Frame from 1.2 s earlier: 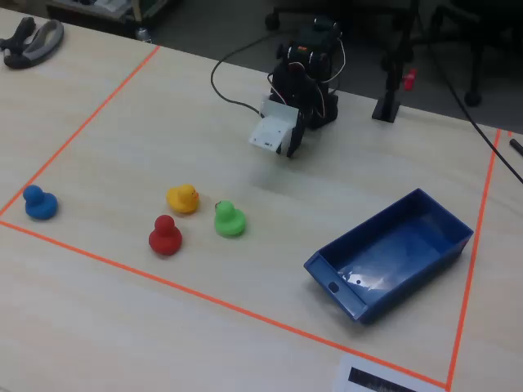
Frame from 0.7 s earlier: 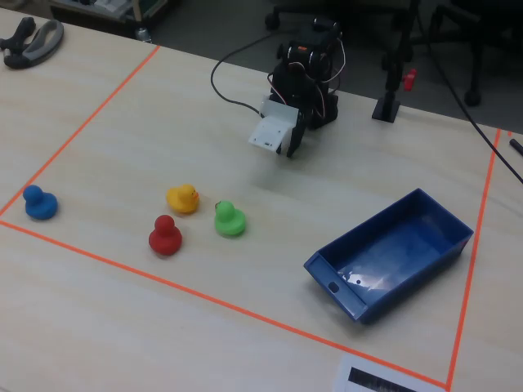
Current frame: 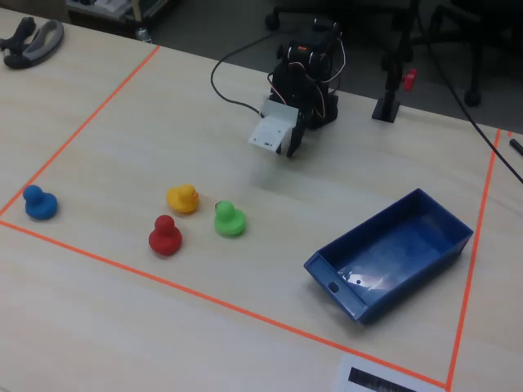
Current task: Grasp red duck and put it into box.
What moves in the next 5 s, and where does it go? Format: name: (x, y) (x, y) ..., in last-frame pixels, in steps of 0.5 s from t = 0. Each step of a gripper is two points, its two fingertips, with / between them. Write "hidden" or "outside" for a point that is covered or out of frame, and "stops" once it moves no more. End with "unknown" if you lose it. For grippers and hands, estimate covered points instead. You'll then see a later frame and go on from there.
black robot gripper: (279, 154)/(288, 157) (279, 154)/(288, 157) (279, 154)/(288, 157) (279, 154)/(288, 157) (279, 154)/(289, 157) (280, 154)/(290, 158) (246, 145)/(266, 153) (212, 136)/(242, 149) (178, 127)/(217, 145) (163, 170)/(204, 189) (150, 208)/(190, 226)

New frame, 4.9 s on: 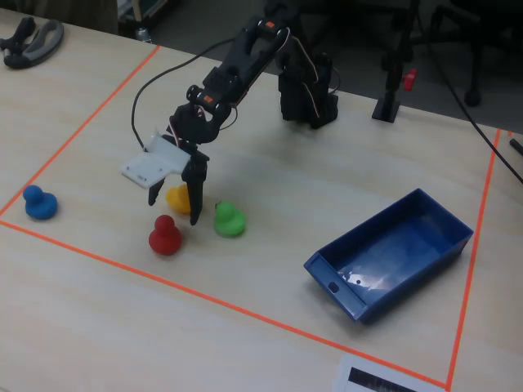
red rubber duck: (165, 236) (157, 232) (163, 220) (240, 180) (369, 167) (381, 189) (393, 210) (403, 228) stops
black robot gripper: (151, 204)/(193, 224) (147, 221)/(176, 235) (155, 225)/(174, 234) (232, 185)/(250, 193) (355, 164)/(375, 170) (338, 154)/(356, 158) (321, 144)/(337, 147) (300, 134)/(313, 135) (269, 131)/(276, 131) (271, 156)/(277, 157) (275, 153)/(280, 154)

